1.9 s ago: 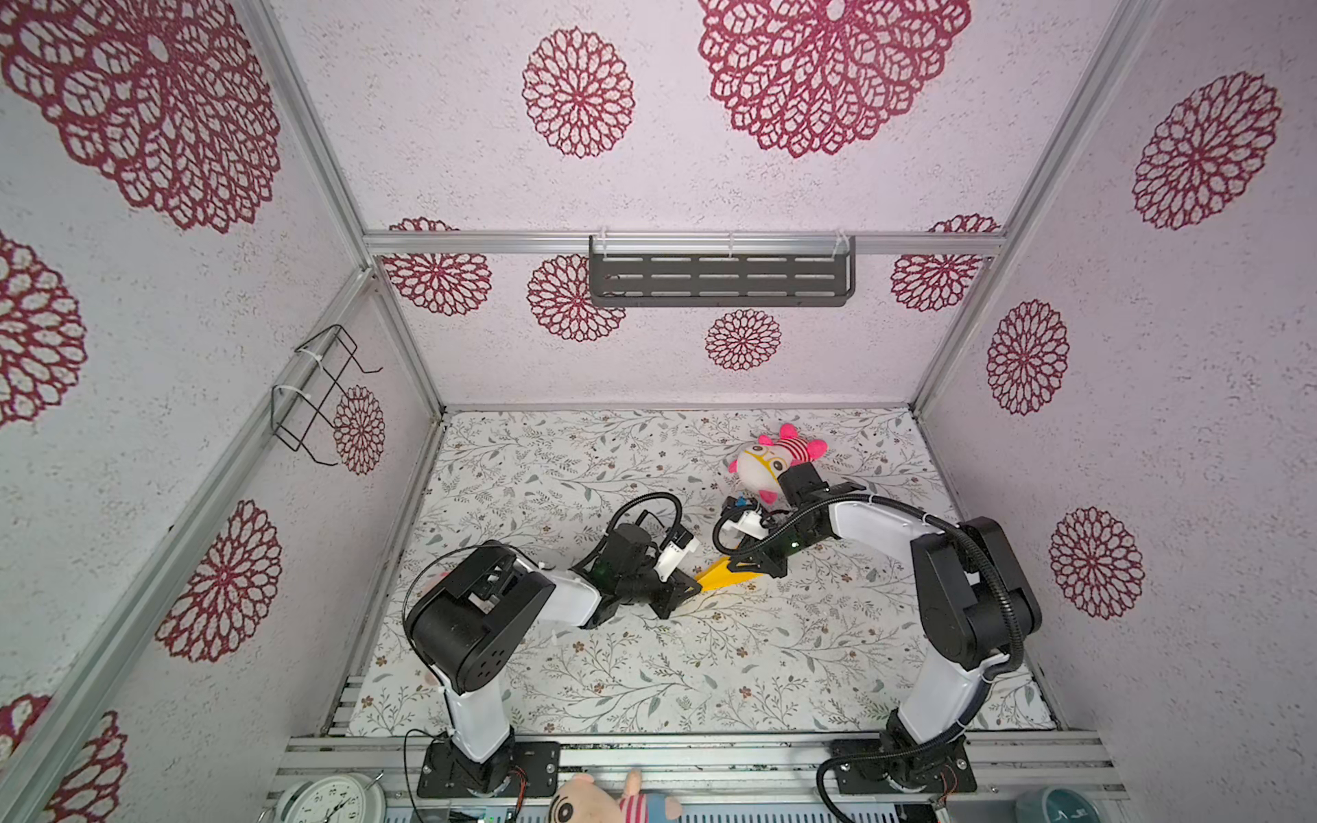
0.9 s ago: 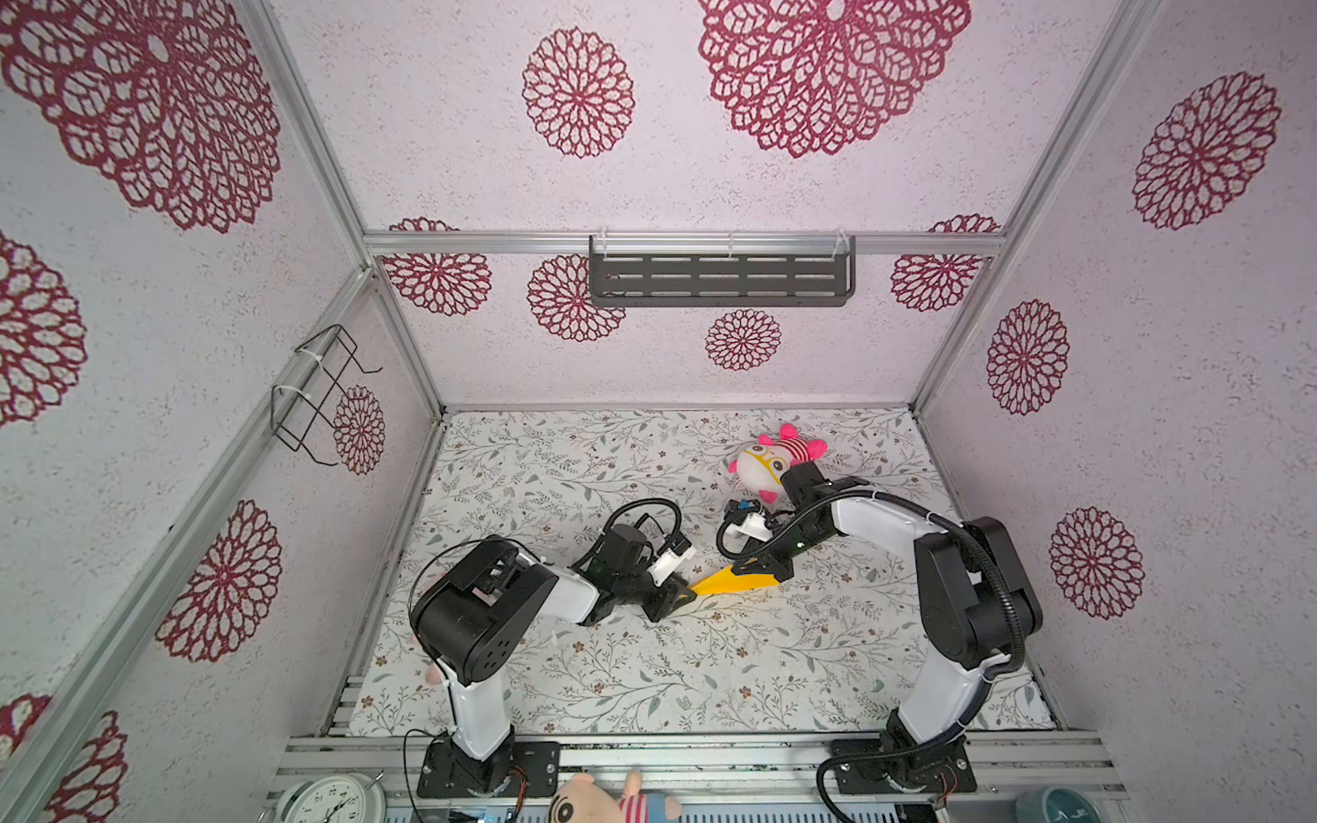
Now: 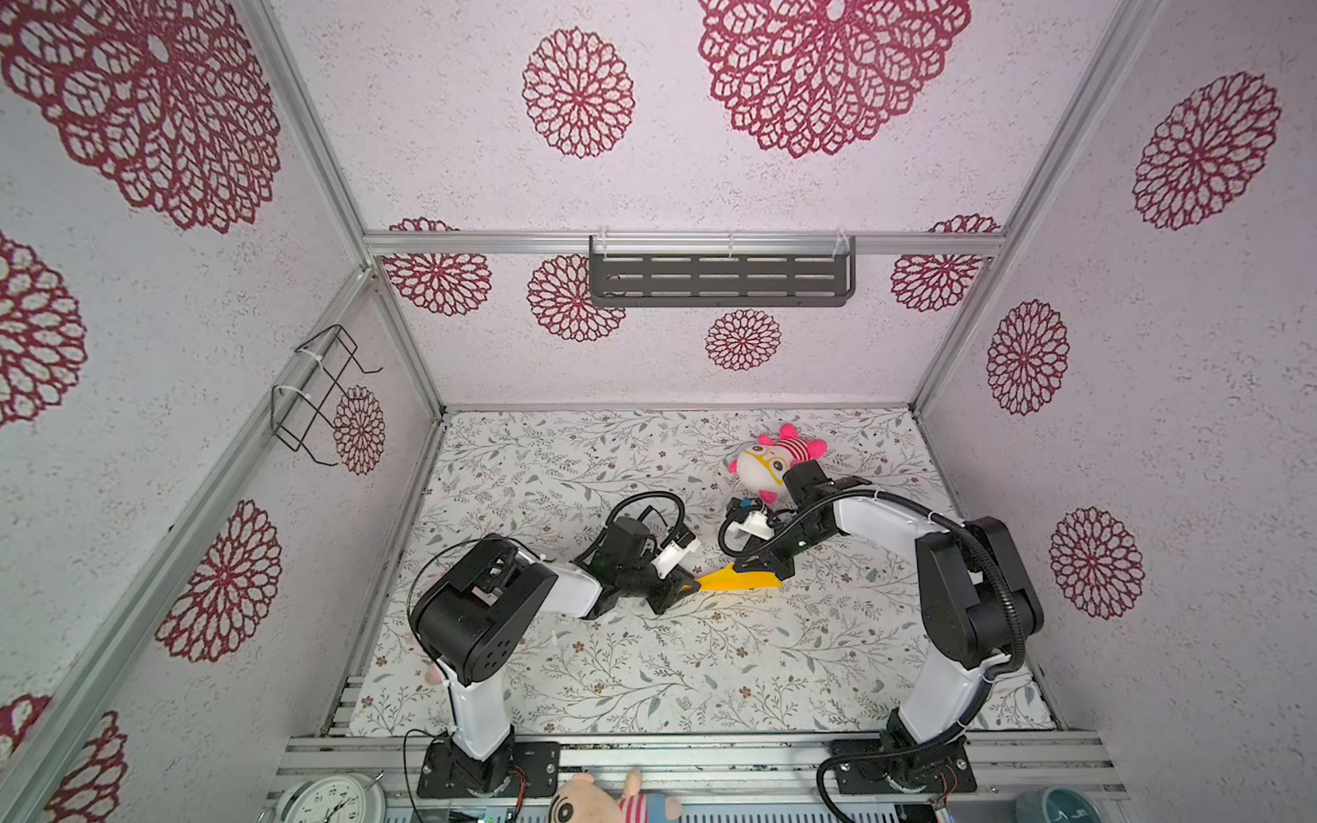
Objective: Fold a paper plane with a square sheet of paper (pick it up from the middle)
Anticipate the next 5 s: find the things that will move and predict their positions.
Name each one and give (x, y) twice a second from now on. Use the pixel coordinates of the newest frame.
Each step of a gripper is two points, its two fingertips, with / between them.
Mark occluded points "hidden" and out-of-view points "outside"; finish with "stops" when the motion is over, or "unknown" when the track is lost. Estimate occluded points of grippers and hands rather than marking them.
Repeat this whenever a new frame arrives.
robot's right gripper: (736, 569)/(736, 568) (739, 574)/(741, 558) (766, 531)/(789, 516) (767, 544)/(786, 544) (726, 569)/(738, 567) (718, 575)/(723, 575) stops

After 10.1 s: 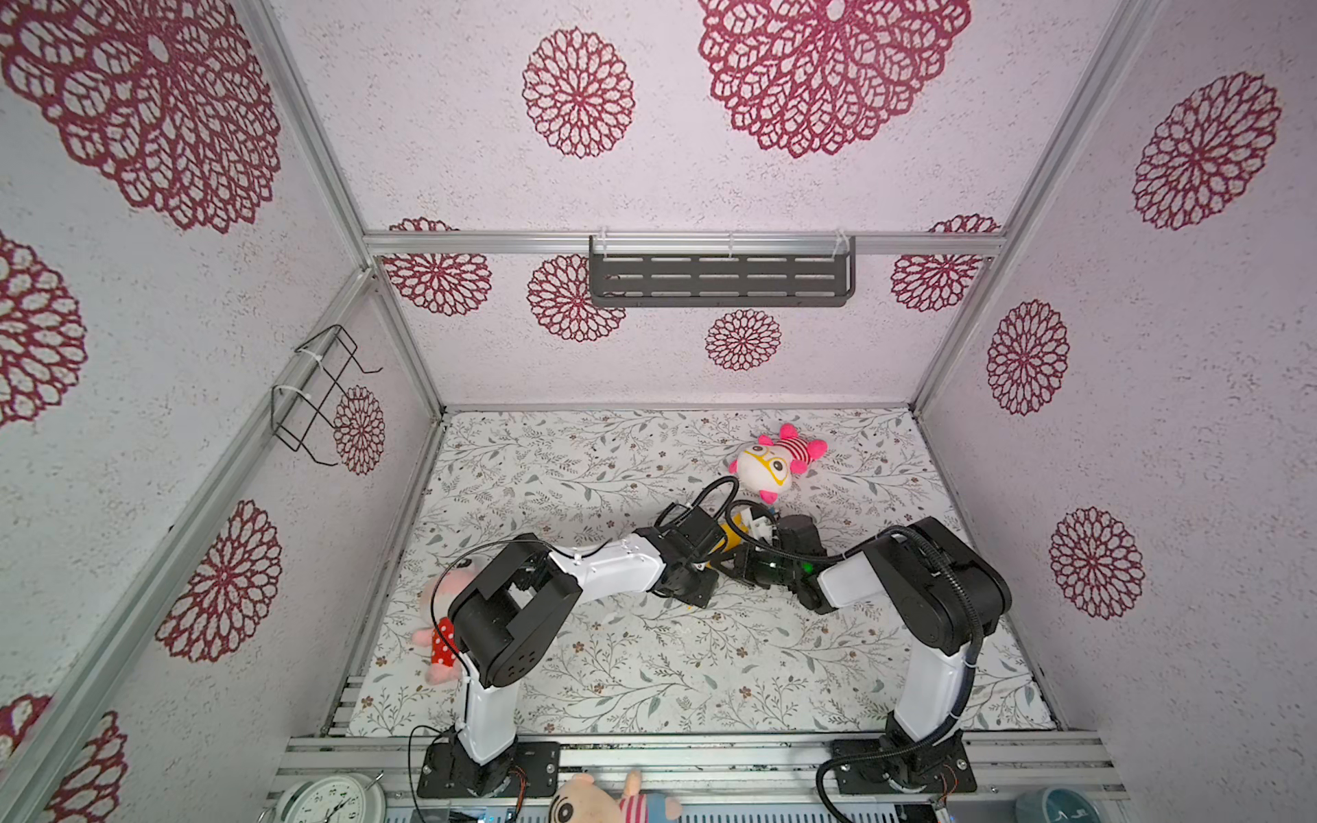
robot's left gripper: (699, 592)/(700, 592) (698, 602)/(698, 602) (683, 613)/(684, 613) (697, 589)/(697, 589) (694, 596)/(695, 596) (694, 596)/(694, 596) (694, 596)/(694, 596) (694, 596)/(694, 596) (695, 596)/(695, 596) (702, 581)/(703, 582) (699, 584)/(699, 584)

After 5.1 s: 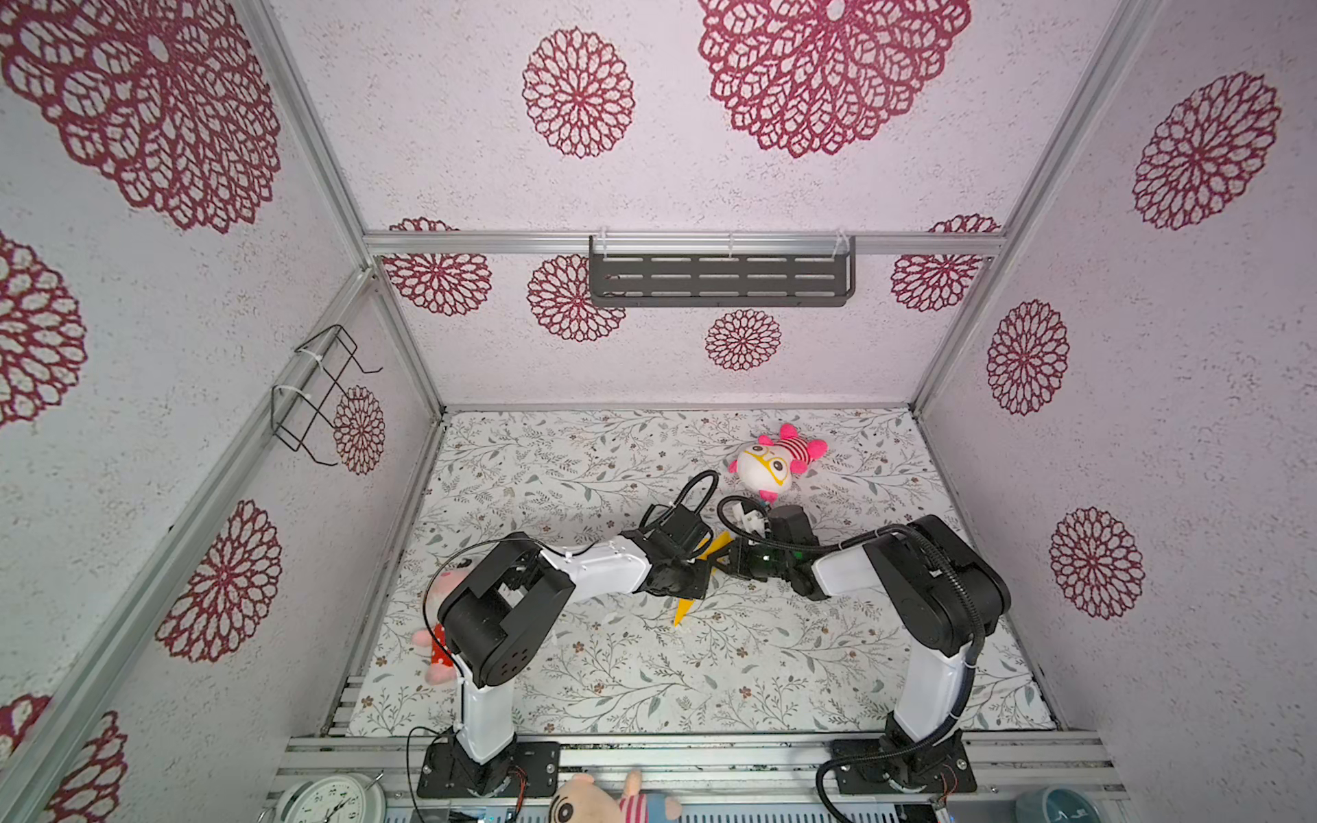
robot's left gripper: (698, 585)/(699, 585) (698, 588)/(698, 588) (698, 588)/(698, 588) (698, 588)/(698, 588) (698, 588)/(698, 588) (698, 589)/(699, 589) (699, 589)/(699, 589) (696, 574)/(711, 576) (614, 509)/(662, 505) (571, 537)/(619, 526) (596, 545)/(636, 537)
robot's right gripper: (708, 559)/(710, 559) (701, 576)/(702, 576) (735, 554)/(736, 555) (710, 563)/(711, 564) (736, 544)/(737, 545) (719, 549)/(719, 549) (738, 539)/(739, 540) (752, 526)/(760, 530) (741, 547)/(764, 553) (694, 549)/(718, 559) (716, 574)/(724, 578)

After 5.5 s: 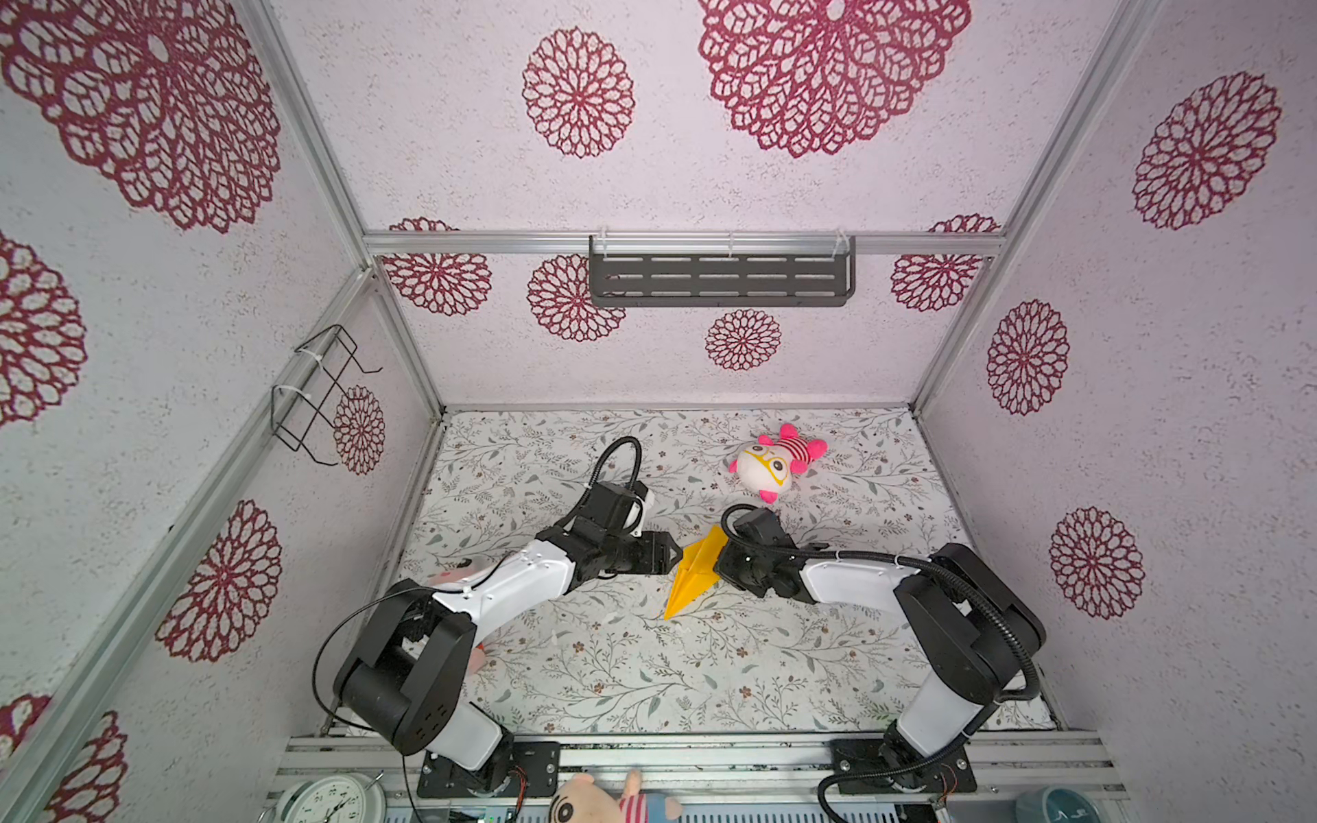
yellow folded paper plane: (698, 568) (696, 569) (694, 570) (691, 566) (662, 558) (647, 543) (649, 526) (650, 508) (656, 495) stops
robot's left gripper: (653, 556)/(681, 555) (676, 567)/(698, 568) (683, 580)/(698, 582) (686, 575)/(689, 576) (653, 552)/(654, 552) (641, 552)/(648, 553) (642, 554)/(646, 554) (648, 510)/(649, 510) (654, 496)/(659, 496) (652, 499)/(661, 499) (638, 463)/(666, 460)
robot's right gripper: (718, 566)/(721, 568) (713, 567)/(716, 568) (712, 565)/(715, 567) (712, 563)/(718, 567) (743, 526)/(768, 540) (750, 532)/(776, 546) (752, 532)/(778, 546) (761, 523)/(803, 543) (772, 518)/(815, 538) (775, 520)/(818, 541) (789, 483)/(837, 498)

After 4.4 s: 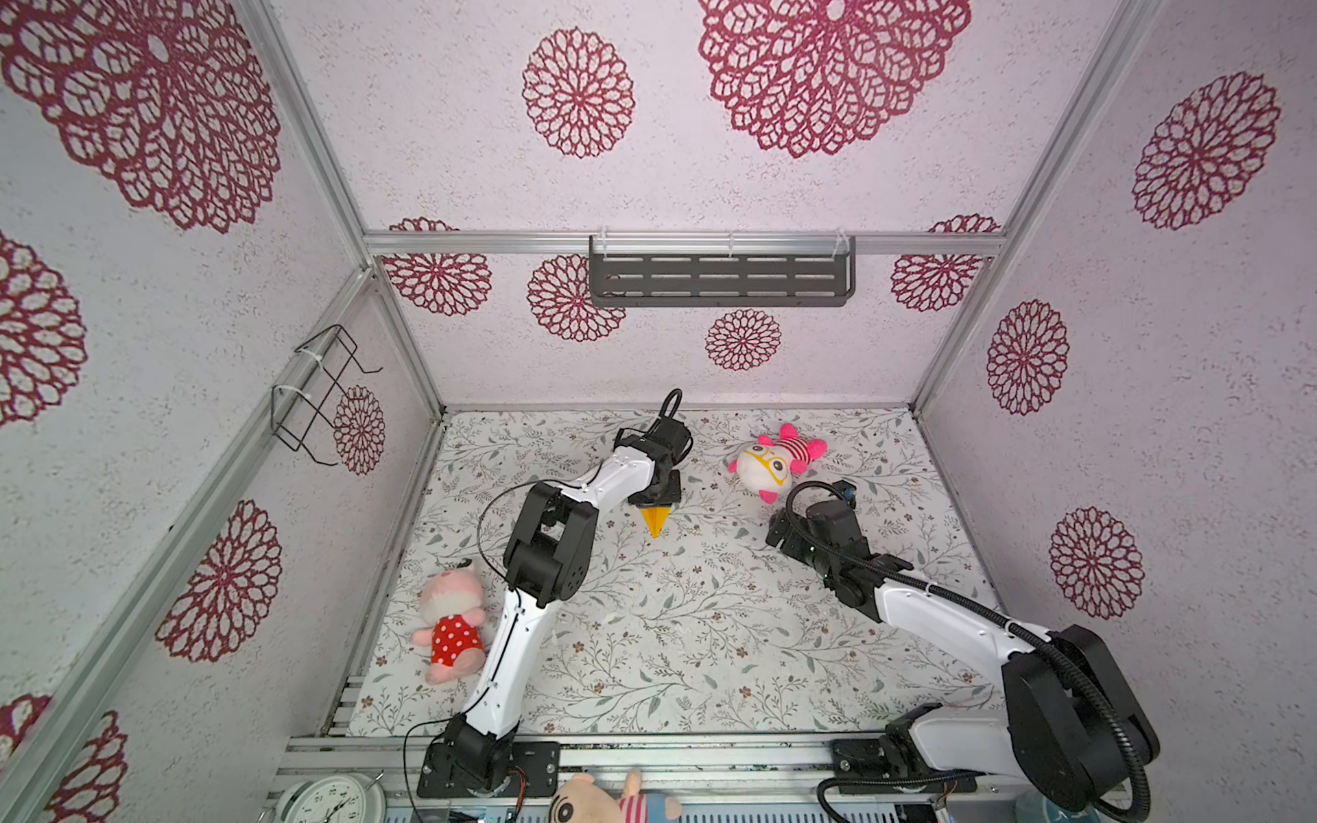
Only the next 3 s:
robot's left gripper: (651, 500)/(661, 499) (648, 486)/(668, 484) (515, 464)/(566, 447) (415, 553)/(465, 525) (445, 518)/(496, 503) (457, 507)/(506, 495) (457, 506)/(506, 495)
robot's right gripper: (774, 519)/(816, 540) (779, 500)/(825, 518) (840, 489)/(895, 501) (860, 533)/(914, 543) (848, 520)/(898, 525) stops

